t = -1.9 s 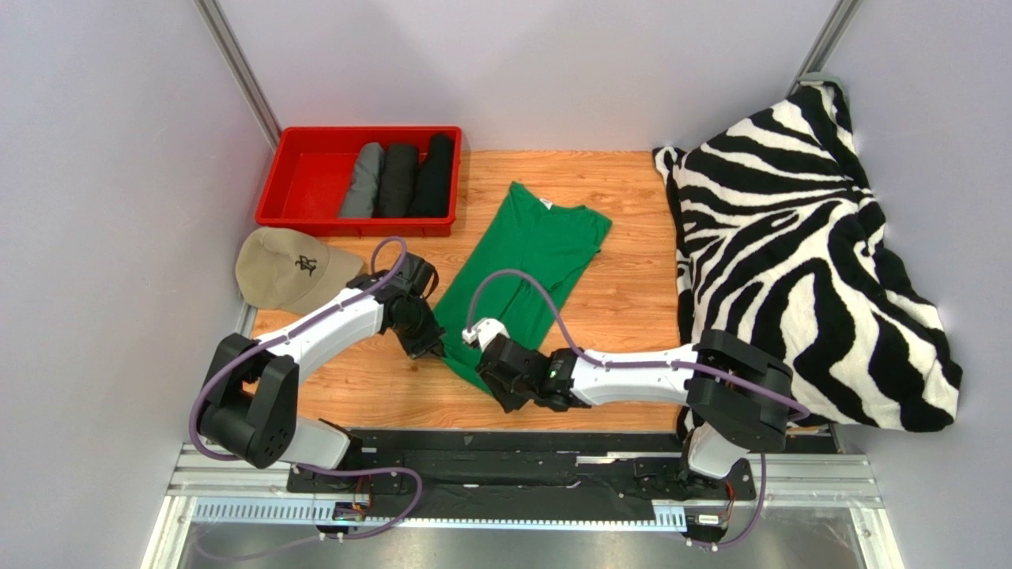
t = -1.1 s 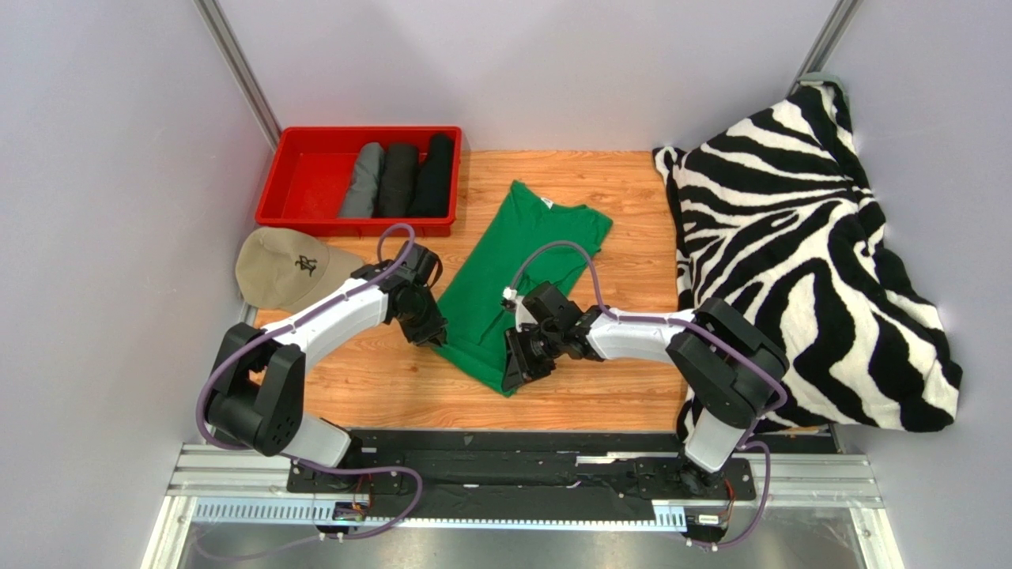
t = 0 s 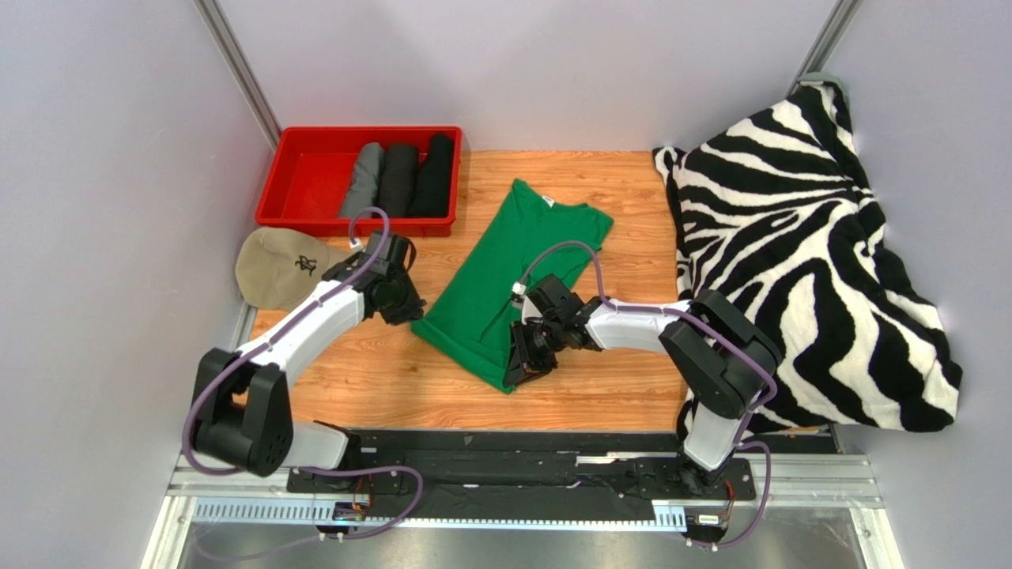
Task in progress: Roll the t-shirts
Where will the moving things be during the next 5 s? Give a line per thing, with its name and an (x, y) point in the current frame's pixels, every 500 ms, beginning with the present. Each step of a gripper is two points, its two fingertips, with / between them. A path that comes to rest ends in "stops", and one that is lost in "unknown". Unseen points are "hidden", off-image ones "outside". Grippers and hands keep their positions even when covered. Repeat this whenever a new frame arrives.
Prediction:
robot's left gripper: (418, 315)/(419, 314) (446, 339)/(446, 339) (466, 352)/(466, 352) (469, 349)/(469, 349) (472, 345)/(472, 345) (475, 343)/(475, 343) (477, 345)/(477, 345) (478, 346)/(478, 346) (475, 345)/(475, 345) (442, 306)/(451, 301) (429, 350)/(433, 346)
robot's right gripper: (505, 383)/(508, 383) (505, 384)/(509, 384) (506, 384)/(509, 384) (506, 380)/(509, 381) (506, 373)/(518, 374) (501, 374)/(519, 362) (485, 389)/(500, 364) (478, 383)/(488, 358) (481, 368)/(487, 355) (459, 365)/(466, 354) (480, 363)/(489, 355)

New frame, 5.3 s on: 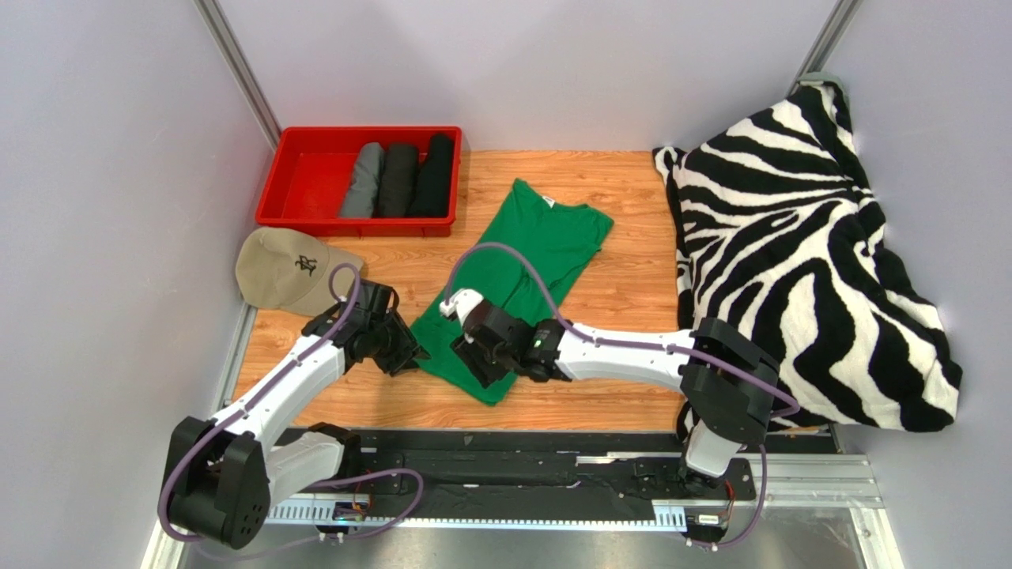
robot's left gripper: (419, 364)/(428, 356) (414, 370)/(424, 360) (409, 372)/(420, 360) (412, 359)/(423, 349) (410, 357)/(424, 345) (416, 344)/(416, 344) (414, 345)/(414, 345) (414, 344)/(414, 344) (416, 337)/(416, 337) (426, 322)/(426, 322) (425, 318)/(437, 312)
robot's right gripper: (474, 372)/(489, 357) (463, 395)/(479, 371) (465, 388)/(473, 375) (471, 374)/(476, 369) (471, 372)/(476, 369) (471, 375)/(479, 371) (472, 388)/(490, 373) (483, 396)/(496, 383) (488, 384)/(493, 380) (497, 367)/(501, 366) (500, 365)/(504, 364)

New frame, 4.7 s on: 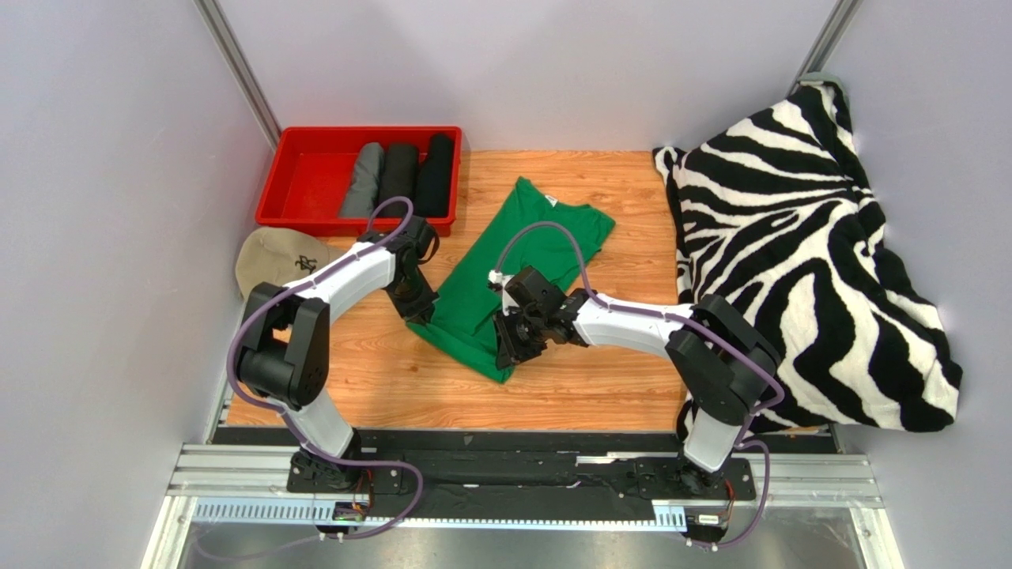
robot's left gripper: (426, 322)/(426, 322) (424, 319)/(440, 311) (428, 343)/(443, 335) (445, 361)/(461, 347) (441, 359)/(455, 346) (445, 356)/(458, 343) stops
robot's right gripper: (498, 366)/(502, 365) (501, 364)/(504, 363) (500, 364)/(503, 364) (500, 364)/(504, 364) (501, 362)/(504, 362) (503, 356)/(518, 355) (515, 361)/(533, 357) (512, 368)/(527, 363) (464, 393)/(480, 369) (465, 383)/(474, 357) (471, 367)/(479, 346)

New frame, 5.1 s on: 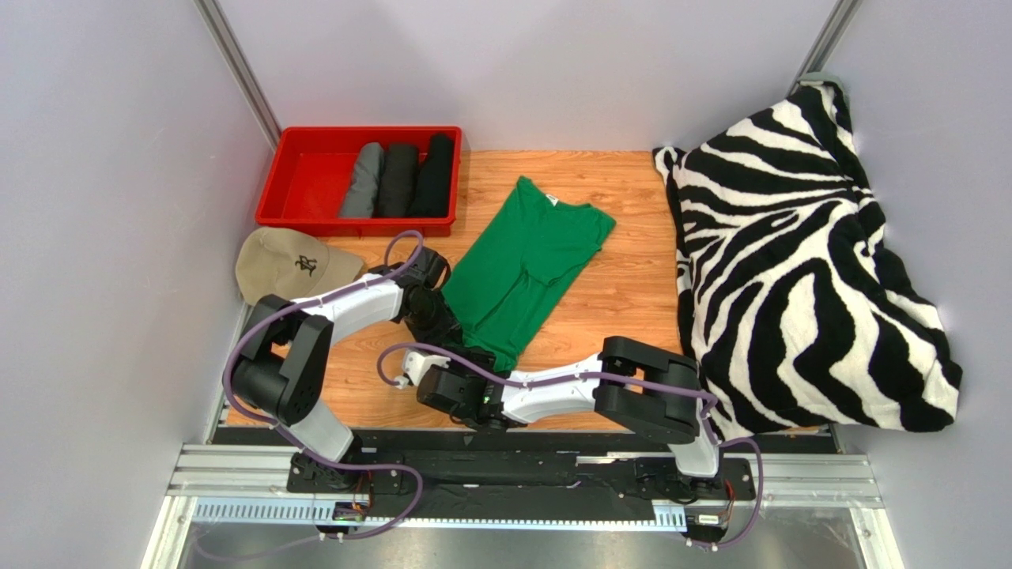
robot's left gripper: (446, 352)/(460, 343) (438, 352)/(457, 340) (414, 334)/(432, 318) (420, 357)/(438, 340) (431, 350)/(448, 332) (439, 340)/(441, 339) (429, 350)/(429, 350) (427, 353)/(427, 353) (428, 353)/(428, 353) (417, 346)/(434, 334) (427, 354)/(445, 339)
robot's right gripper: (472, 366)/(479, 346) (473, 359)/(475, 355) (469, 363)/(471, 360) (472, 361)/(474, 360) (474, 359)/(476, 358) (474, 360)/(476, 359) (467, 382)/(483, 367) (442, 383)/(457, 360) (453, 375)/(460, 362) (458, 357)/(462, 353) (462, 347)/(467, 346)

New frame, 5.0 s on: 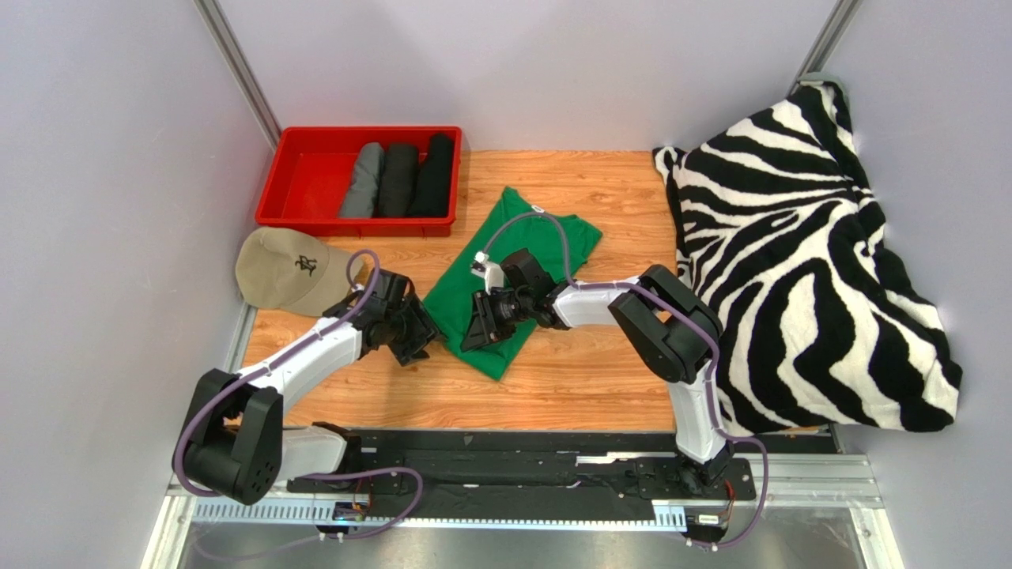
robot's left gripper: (428, 353)/(445, 338) (431, 343)/(446, 328) (428, 344)/(440, 333) (429, 343)/(440, 333) (429, 343)/(440, 334) (425, 344)/(443, 332) (423, 327)/(442, 311) (412, 330)/(425, 317) (406, 336)/(426, 319) (418, 353)/(440, 333) (432, 344)/(444, 332)
robot's right gripper: (462, 347)/(467, 346) (463, 347)/(467, 346) (464, 345)/(469, 345) (466, 361)/(485, 346) (473, 374)/(487, 352) (477, 363)/(485, 350) (474, 360)/(482, 351) stops

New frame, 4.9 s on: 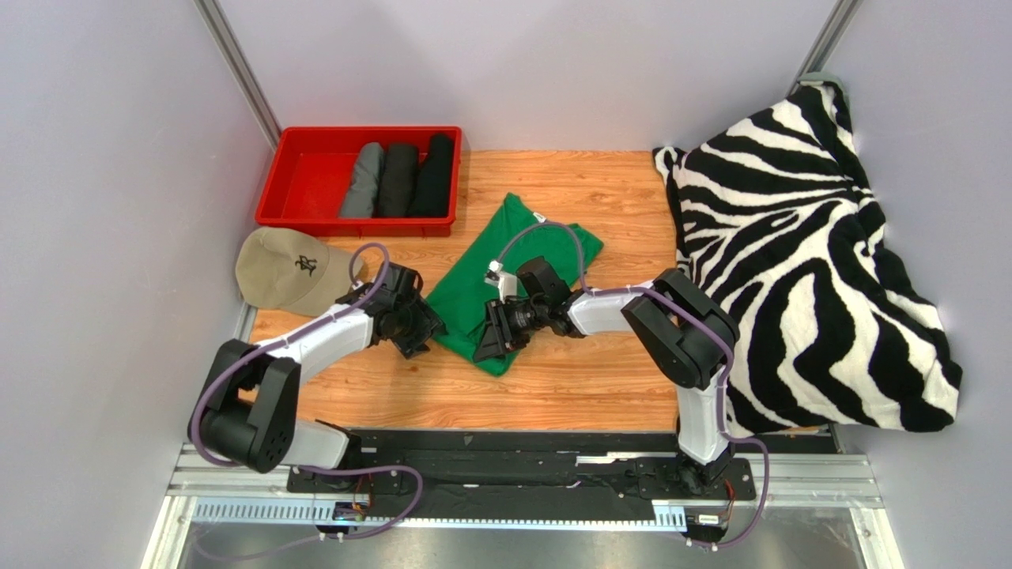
robot's left gripper: (428, 346)/(445, 331) (447, 335)/(447, 335) (437, 349)/(437, 349) (442, 350)/(442, 350) (434, 348)/(454, 340) (430, 323)/(450, 311) (438, 342)/(457, 326) (449, 333)/(456, 327) (447, 335)/(448, 334) stops
robot's right gripper: (474, 359)/(481, 358) (485, 361)/(503, 354) (467, 372)/(490, 349) (462, 378)/(477, 356) (466, 372)/(471, 365) (475, 353)/(481, 351) (475, 351)/(480, 351) (475, 352)/(481, 351) (478, 367)/(500, 351) (463, 380)/(483, 353) (469, 372)/(483, 350)

